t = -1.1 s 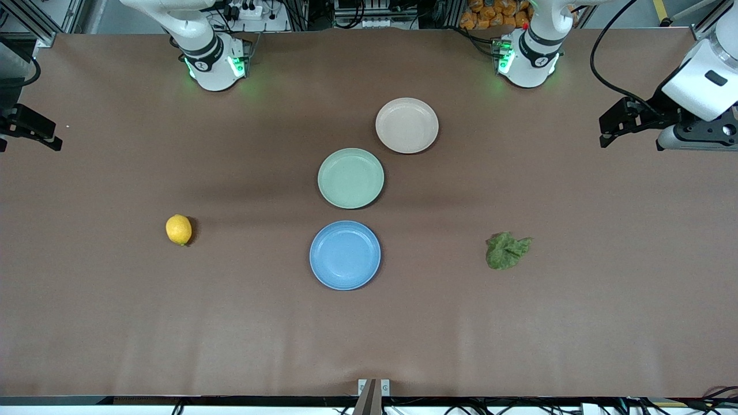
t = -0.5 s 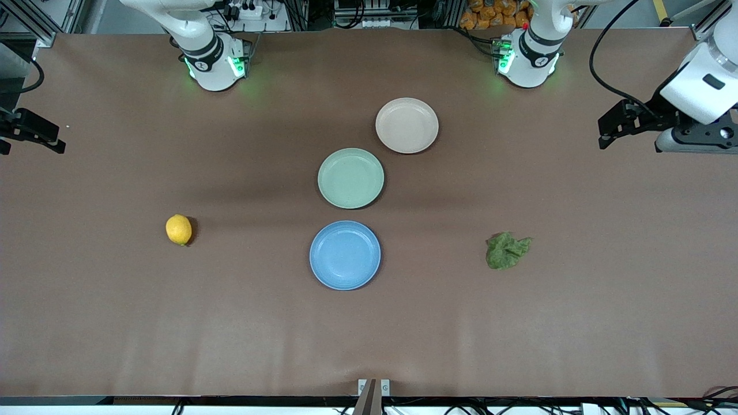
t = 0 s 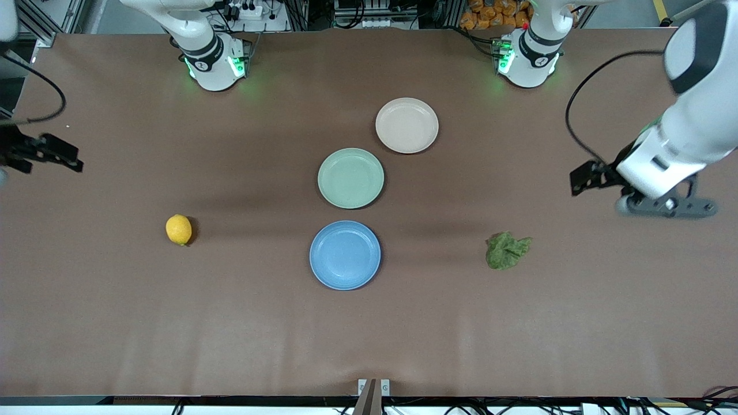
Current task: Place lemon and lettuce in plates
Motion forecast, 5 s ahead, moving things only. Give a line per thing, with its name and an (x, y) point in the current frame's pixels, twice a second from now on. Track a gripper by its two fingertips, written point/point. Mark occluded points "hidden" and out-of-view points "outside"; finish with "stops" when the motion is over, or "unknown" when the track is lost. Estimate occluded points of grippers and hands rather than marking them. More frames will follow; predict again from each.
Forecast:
yellow lemon: (179, 229) (179, 229) (179, 229) (179, 229) (181, 228) (182, 226) (201, 226) (261, 231) (318, 240) (341, 246) (343, 251)
green lettuce leaf: (507, 250) (507, 250) (507, 250) (507, 250) (508, 252) (509, 254) (511, 257) (506, 249) (491, 232) hidden hidden
robot's left gripper: (576, 192)/(621, 194) (523, 226)/(561, 225) (508, 234)/(542, 232) (492, 241)/(523, 237) (491, 247)/(521, 243) (493, 248)/(513, 245) (503, 248)/(504, 248) (500, 248)/(501, 248) (470, 206)/(472, 206) (436, 165)/(438, 164) (416, 131)/(417, 131)
robot's right gripper: (33, 169)/(80, 168) (83, 197)/(122, 196) (126, 215)/(160, 213) (158, 227)/(188, 226) (167, 233)/(195, 231) (176, 234)/(196, 233) (191, 228)/(212, 228) (253, 233)/(274, 234) (314, 240)/(334, 243) (335, 248)/(355, 250) (336, 255)/(355, 257)

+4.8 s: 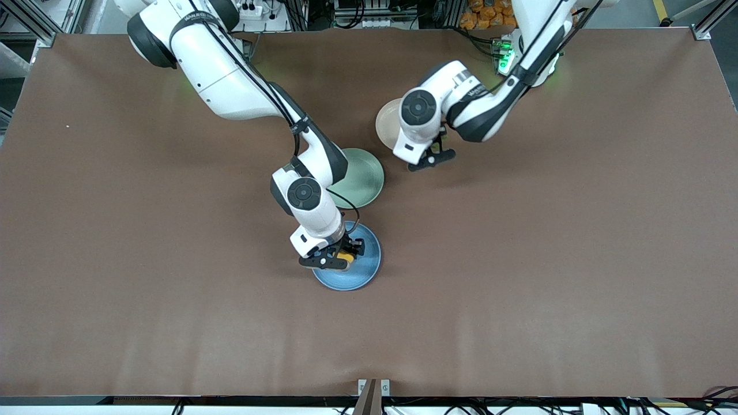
robot's left gripper: (422, 143)/(424, 142) (406, 117)/(407, 117) (394, 111)/(406, 106) (387, 141)/(415, 129) (427, 199)/(455, 181) (464, 219)/(494, 202) (496, 221)/(529, 208) (539, 218)/(577, 213) (579, 204)/(623, 203) (603, 168)/(653, 172) (602, 153)/(651, 158)
robot's right gripper: (336, 254)/(355, 256) (331, 255)/(357, 257) (318, 248)/(348, 252) (317, 244)/(347, 250) (288, 242)/(321, 248) (204, 238)/(239, 238) (157, 238)/(193, 234) (98, 226)/(137, 222) (62, 185)/(105, 182) (42, 166)/(87, 168) (37, 166)/(83, 168)

